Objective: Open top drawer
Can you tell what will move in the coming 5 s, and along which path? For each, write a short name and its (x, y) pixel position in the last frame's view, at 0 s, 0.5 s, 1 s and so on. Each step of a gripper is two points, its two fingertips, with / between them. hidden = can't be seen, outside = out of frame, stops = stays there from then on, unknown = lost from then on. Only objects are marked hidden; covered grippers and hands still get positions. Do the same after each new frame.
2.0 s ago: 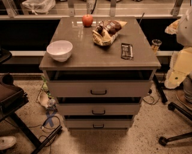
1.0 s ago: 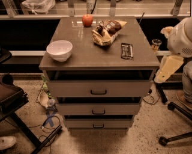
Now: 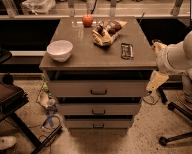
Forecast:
robot gripper with yellow fingers: (154, 44)/(148, 89) (144, 58)/(141, 101) (136, 69)/(136, 111) (130, 72)/(133, 110) (126, 73)/(130, 109) (125, 78)/(127, 103) (124, 79)/(124, 96) (125, 80)/(125, 94) (125, 81)/(125, 93) stops

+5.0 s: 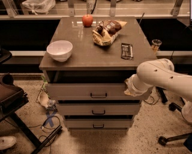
gray drawer with black handle: (98, 71) (98, 71) (98, 71) (98, 71) (98, 71) (98, 71) (99, 73) (99, 76) (99, 81) (99, 83) (99, 87)
robot gripper with yellow fingers: (125, 81)/(125, 93) (125, 81)/(125, 93) (125, 82)/(125, 95) (126, 80)/(127, 105) (126, 76)/(129, 110) (126, 80)/(127, 104) (127, 85)/(128, 100) (128, 89)/(129, 99) (132, 97)/(133, 105) (134, 99)/(135, 108) (137, 105)/(139, 114)

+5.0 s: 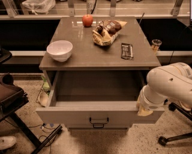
gray drawer with black handle: (99, 87) (99, 90) (99, 93) (99, 95) (99, 95) (99, 95) (99, 95) (99, 95) (99, 95) (99, 95) (99, 99)
robot gripper with yellow fingers: (137, 105)/(139, 114) (140, 111)/(143, 120) (142, 115)/(144, 125) (143, 117)/(147, 129) (144, 114)/(149, 134) (144, 111)/(152, 140) (144, 103)/(157, 149) (140, 102)/(153, 148) (132, 104)/(147, 148) (133, 114)/(143, 145) (137, 121)/(144, 146)

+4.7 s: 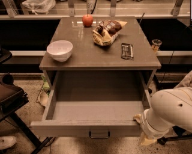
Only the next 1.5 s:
gray drawer with black handle: (99, 96) (99, 101) (100, 106) (100, 109)
robot gripper with yellow fingers: (134, 118)/(142, 144) (138, 123)/(145, 148) (142, 128)/(149, 151) (145, 131)/(152, 153)

